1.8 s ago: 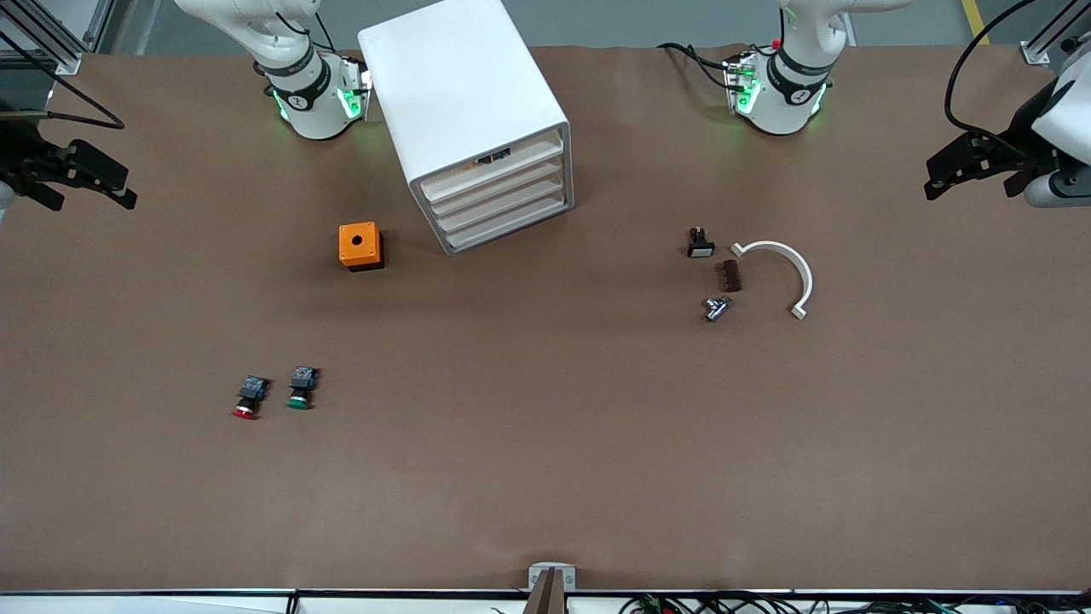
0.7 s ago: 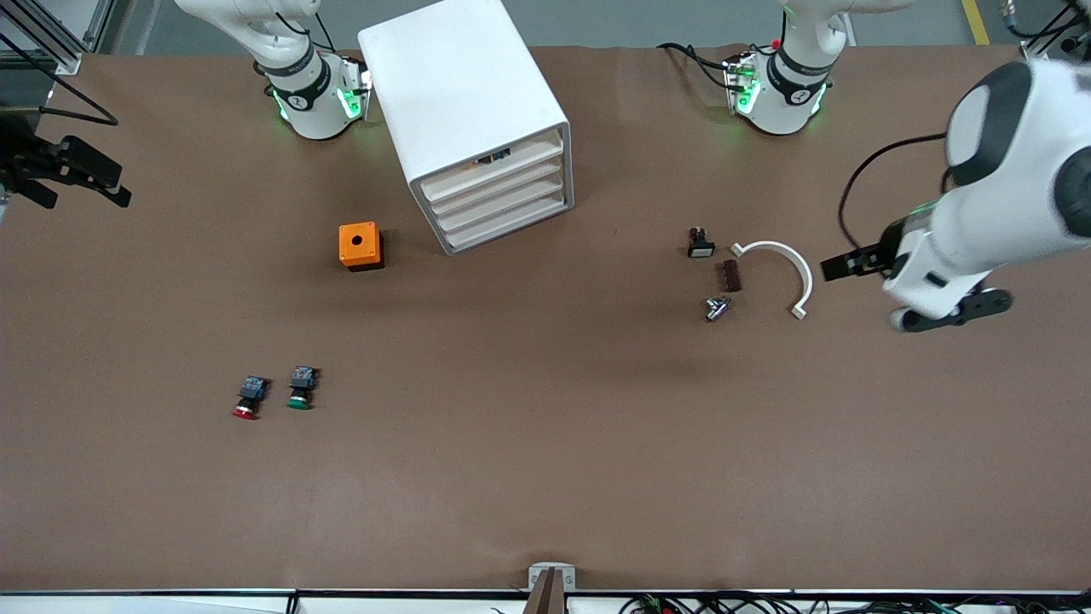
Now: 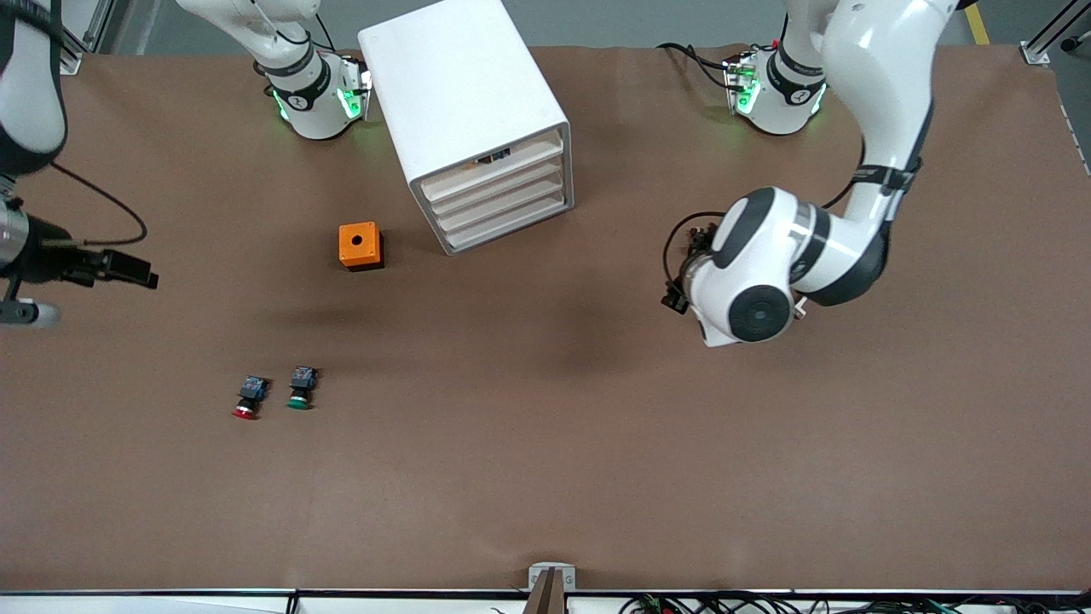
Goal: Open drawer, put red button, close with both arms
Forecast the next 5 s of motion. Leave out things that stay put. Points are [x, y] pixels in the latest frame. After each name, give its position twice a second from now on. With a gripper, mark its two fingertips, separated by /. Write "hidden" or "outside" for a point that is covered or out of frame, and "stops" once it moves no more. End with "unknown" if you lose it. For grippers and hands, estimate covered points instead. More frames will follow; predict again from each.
red push button: [251, 397] [251, 397] [251, 397] [251, 397] [250, 389] [249, 375] [312, 328] [411, 260] [492, 240] [512, 245] [516, 248]
white drawer: [493, 177] [493, 177] [493, 177] [493, 177] [498, 189] [508, 209] [514, 222] [518, 230] stops
robot's left gripper: [671, 283]/[698, 240] [600, 247]/[607, 203] [555, 215]/[551, 191] [530, 186]/[525, 165] [528, 186]/[527, 180] [558, 241]/[557, 235] [571, 272]/[570, 258] [625, 331]/[616, 286] [686, 368]/[682, 316] [709, 374]/[738, 330] [662, 372]/[703, 342]
robot's right gripper: [94, 279]/[153, 280] [137, 344]/[186, 352] [198, 367]/[242, 378] [228, 380]/[267, 391] [246, 388]/[266, 394] [243, 374]/[260, 382] [308, 297]/[325, 312] [425, 238]/[438, 256] [505, 223]/[517, 241] [521, 230]/[531, 247] [530, 229]/[550, 264]

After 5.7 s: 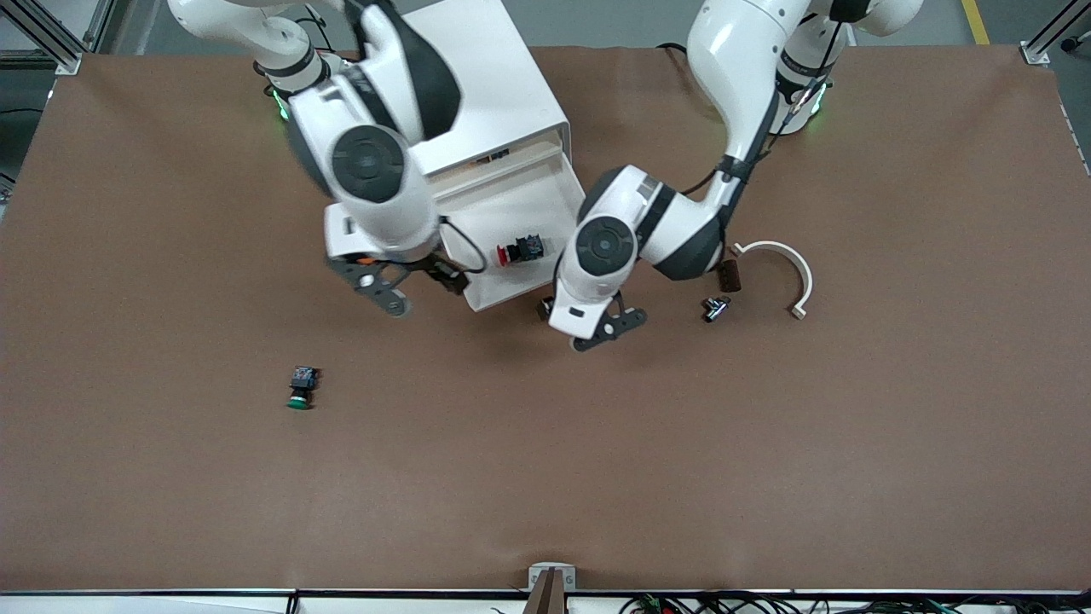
red push button: [520, 251] [494, 201] hidden hidden hidden hidden hidden hidden hidden hidden hidden
white drawer: [518, 230] [499, 191] [495, 182] stops
robot's left gripper: [552, 310]/[595, 290] [516, 245]/[556, 224] [498, 217]/[536, 194] [525, 260]/[563, 233] [687, 354]/[730, 321] [846, 354]/[898, 323] [941, 276]/[1009, 257] [928, 204]/[999, 194] [917, 182]/[990, 175] [922, 179]/[995, 175] [926, 179]/[999, 175]
robot's right gripper: [403, 250]/[448, 283] [222, 261]/[281, 276] [100, 258]/[164, 261] [99, 257]/[164, 259] [63, 267]/[129, 263] [53, 269]/[120, 264] [47, 217]/[115, 211] [57, 192]/[125, 185] [57, 197]/[126, 190] [55, 201]/[124, 195] [51, 200]/[119, 196]

